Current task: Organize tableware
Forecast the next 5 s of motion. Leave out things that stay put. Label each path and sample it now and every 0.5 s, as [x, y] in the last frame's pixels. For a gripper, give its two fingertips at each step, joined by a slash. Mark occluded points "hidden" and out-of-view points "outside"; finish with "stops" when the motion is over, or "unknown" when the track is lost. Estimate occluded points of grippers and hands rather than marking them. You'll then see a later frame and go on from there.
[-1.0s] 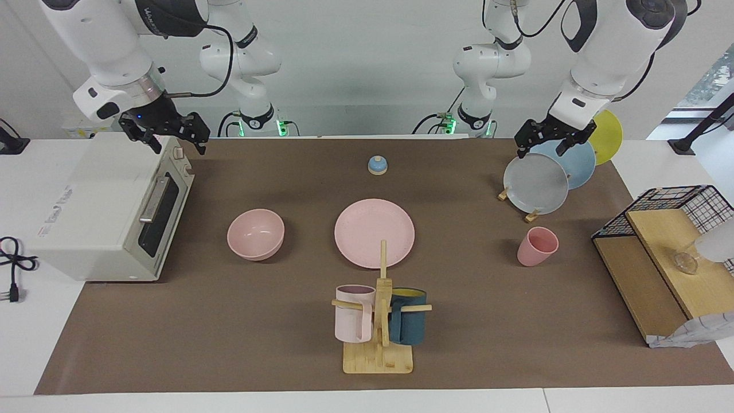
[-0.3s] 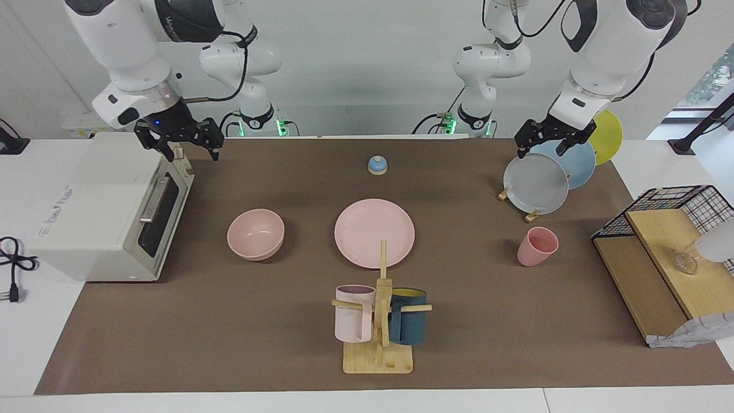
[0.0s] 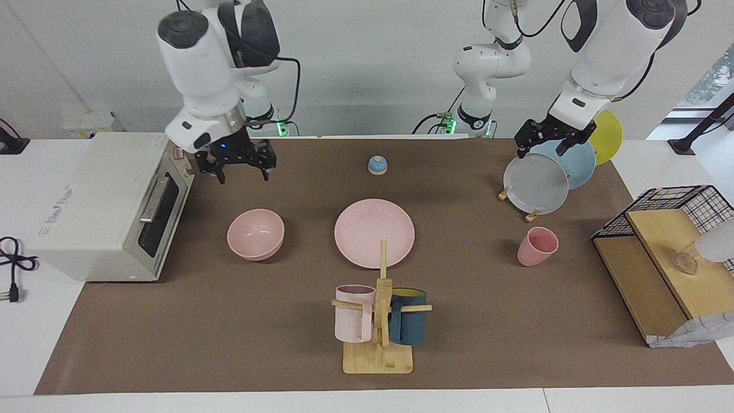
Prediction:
pink bowl: [256, 234] [256, 234] [256, 234] [257, 235] [293, 224] [368, 224] [370, 226] [375, 225] stops
robot's left gripper: [522, 156]/[559, 153] [522, 156]/[559, 153] [522, 156]/[559, 153] [522, 156]/[559, 153] [522, 156]/[559, 153] [530, 161]/[566, 157] [536, 173]/[571, 169] [519, 232]/[550, 227] [516, 242]/[547, 237] [514, 245]/[534, 242] [525, 245]/[526, 245]
robot's right gripper: [225, 181]/[265, 179] [264, 236]/[298, 233] [274, 234]/[297, 233] [284, 234]/[286, 234] [352, 219]/[354, 219] [397, 226]/[399, 226] [397, 224]/[398, 224] [396, 221]/[404, 221] [360, 229]/[389, 230] [243, 194]/[283, 198] [182, 153]/[225, 155]

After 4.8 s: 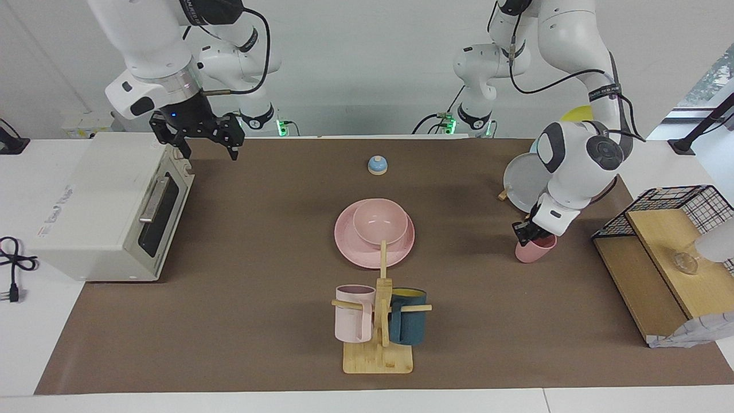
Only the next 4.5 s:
pink cup: [534, 243] [529, 234] [444, 214] [388, 205] [388, 216] [387, 221] stops
robot's left gripper: [522, 245]/[526, 244] [523, 235]/[525, 234] [417, 198]/[419, 198] [371, 212]/[373, 211] [373, 220]/[375, 219] [372, 225]/[374, 224] [364, 228]/[391, 218] [423, 212]/[453, 198] [519, 192]/[553, 183] [523, 169]/[559, 163]
robot's right gripper: [190, 156]/[234, 157] [165, 161]/[205, 163] [158, 160]/[198, 162] [149, 155]/[190, 156] [148, 155]/[189, 156] [153, 154]/[194, 155] stops

